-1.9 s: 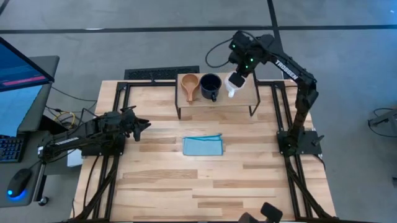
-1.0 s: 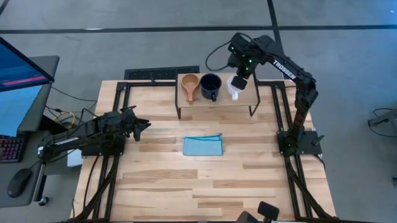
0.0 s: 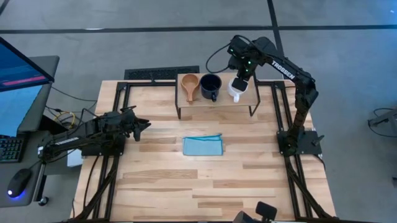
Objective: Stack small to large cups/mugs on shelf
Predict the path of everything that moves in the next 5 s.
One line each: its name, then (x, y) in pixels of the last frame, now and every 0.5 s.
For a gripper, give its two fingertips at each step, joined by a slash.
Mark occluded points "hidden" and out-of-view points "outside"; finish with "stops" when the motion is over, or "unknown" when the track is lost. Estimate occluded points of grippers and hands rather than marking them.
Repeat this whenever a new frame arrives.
robot's right gripper: (240, 79)/(241, 79) (239, 78)/(240, 77) (236, 81)/(237, 79) (237, 81)/(238, 78) (236, 84)/(238, 79) (235, 78)/(236, 74) (235, 77)/(237, 73) (236, 75)/(237, 74) (235, 77)/(236, 75) (235, 78)/(236, 74) (238, 74)/(241, 69)

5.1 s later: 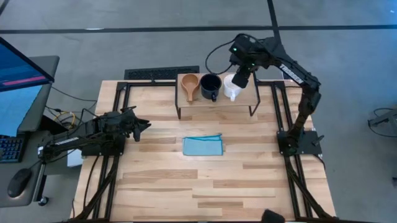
robot's left gripper: (150, 122)/(152, 124) (148, 117)/(150, 119) (149, 114)/(151, 116) (150, 114)/(152, 116) (152, 114)/(152, 114) (152, 114)/(152, 114) (151, 111)/(151, 111) (152, 108)/(152, 108) stops
robot's right gripper: (240, 73)/(243, 68) (241, 81)/(243, 78) (251, 91)/(251, 91) (251, 107)/(251, 107) (251, 118)/(251, 118) (255, 121)/(255, 121) (253, 115)/(253, 115) (251, 112)/(251, 112) (252, 109)/(252, 109) stops

